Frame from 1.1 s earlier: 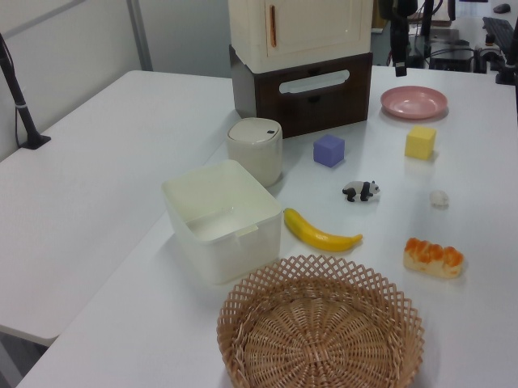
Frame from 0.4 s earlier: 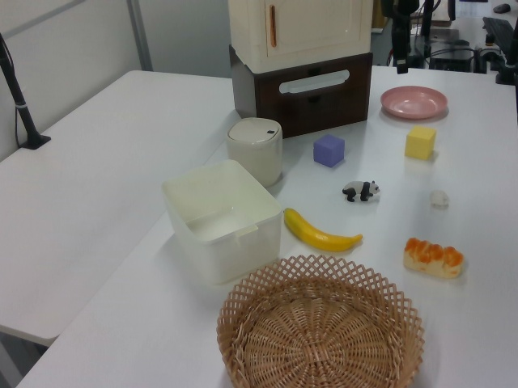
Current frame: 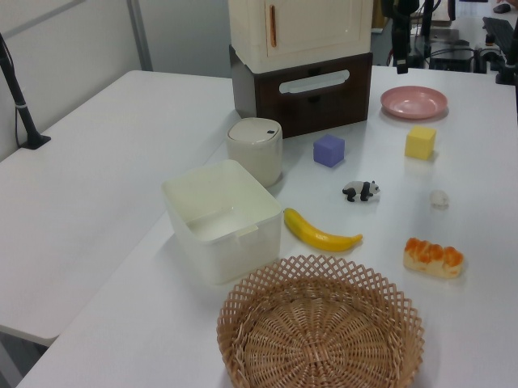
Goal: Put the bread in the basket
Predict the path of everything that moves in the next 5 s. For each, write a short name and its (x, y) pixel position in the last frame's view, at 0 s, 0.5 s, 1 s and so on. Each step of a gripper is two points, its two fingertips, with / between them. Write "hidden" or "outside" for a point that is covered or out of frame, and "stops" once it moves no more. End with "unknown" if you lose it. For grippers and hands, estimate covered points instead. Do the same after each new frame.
gripper: (407, 54)/(404, 73) (406, 55)/(404, 74) (406, 56)/(403, 75) (405, 70)/(403, 89) (398, 100)/(397, 120) (395, 117)/(396, 137) (395, 119)/(395, 139) (393, 125)/(395, 146) (416, 147)/(420, 172) (433, 191)/(435, 220) (424, 227)/(424, 258)

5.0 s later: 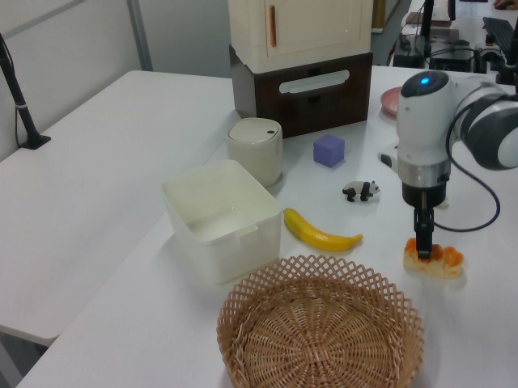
bread roll: (433, 259) (433, 259) (440, 255) (432, 207) (417, 157) (415, 155) (376, 178) (354, 266) (333, 329) (337, 332) (337, 332)
gripper: (424, 227)/(424, 257) (428, 244)/(429, 269) (435, 253)/(436, 265) (434, 209)/(434, 219) (413, 127)/(412, 134) (414, 144)/(416, 153) (370, 171)/(372, 181) (349, 258)/(351, 275) (340, 283)/(344, 322) (353, 219)/(352, 257) (368, 98)/(357, 122)

